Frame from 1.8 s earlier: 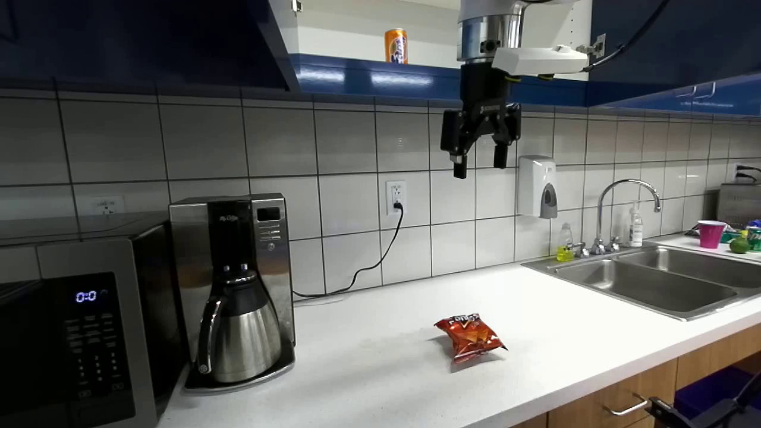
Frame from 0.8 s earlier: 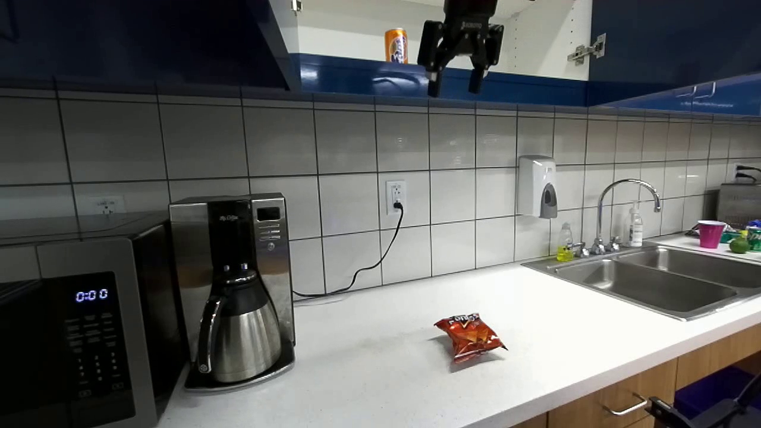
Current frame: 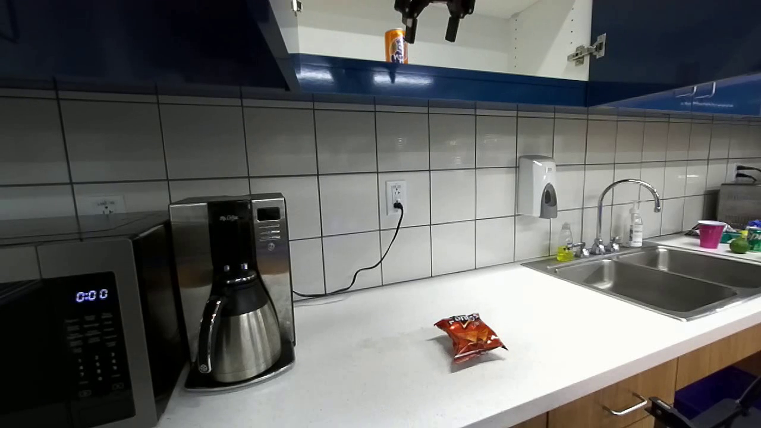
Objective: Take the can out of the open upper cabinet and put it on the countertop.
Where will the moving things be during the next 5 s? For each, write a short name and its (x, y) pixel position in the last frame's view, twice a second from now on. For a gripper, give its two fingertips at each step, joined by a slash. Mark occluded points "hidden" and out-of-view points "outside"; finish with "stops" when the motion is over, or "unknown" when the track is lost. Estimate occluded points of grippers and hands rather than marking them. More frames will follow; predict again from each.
gripper: (447, 39)/(411, 42) (435, 30)/(399, 33) (427, 38)/(392, 42) (427, 37)/(392, 39) (426, 41)/(392, 43) (423, 44)/(389, 46) (420, 49)/(387, 51) (415, 50)/(382, 51) (413, 54)/(381, 56) (412, 55)/(380, 57) (404, 60)/(382, 62)

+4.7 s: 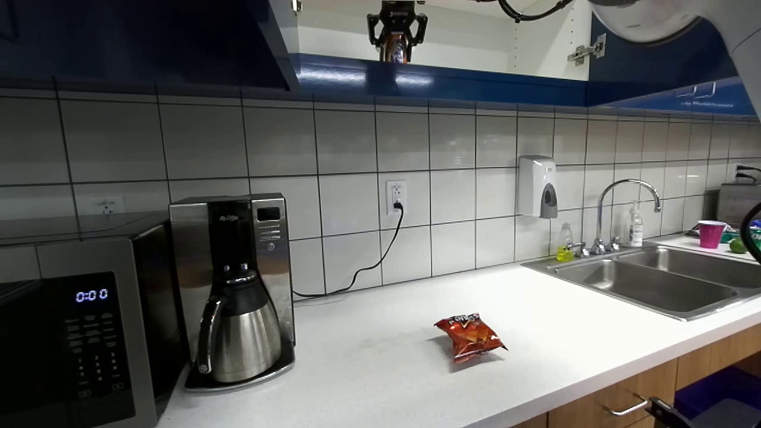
orange soda can: (396, 49) (393, 50) (386, 44) (397, 30) (416, 23) (449, 37) (476, 69) (493, 113) (501, 162) (501, 213) (502, 253)
gripper: (407, 59)/(382, 61) (402, 60)/(381, 61) (396, 53)/(374, 54) (402, 34)/(378, 33) (425, 24)/(400, 23) (461, 40)/(435, 41) (486, 67)/(459, 70) (504, 115)/(478, 118) (513, 167)/(489, 171) (510, 219)/(488, 223) (509, 260)/(487, 264)

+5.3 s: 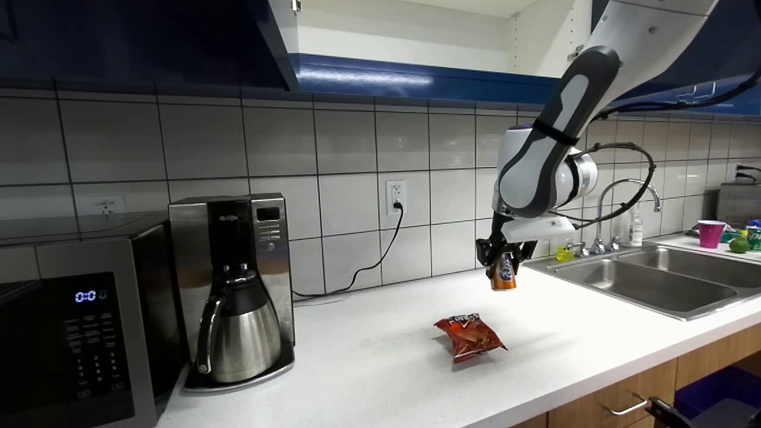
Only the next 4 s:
orange soda can: (503, 269) (515, 279) (514, 288) (508, 302) (503, 304) stops
gripper: (511, 273)/(491, 277) (523, 283)/(503, 288) (522, 292)/(503, 297) (515, 307)/(496, 311) (512, 307)/(491, 311) (513, 309)/(484, 314) (517, 294)/(485, 299) (527, 265)/(494, 271) (530, 232)/(496, 241)

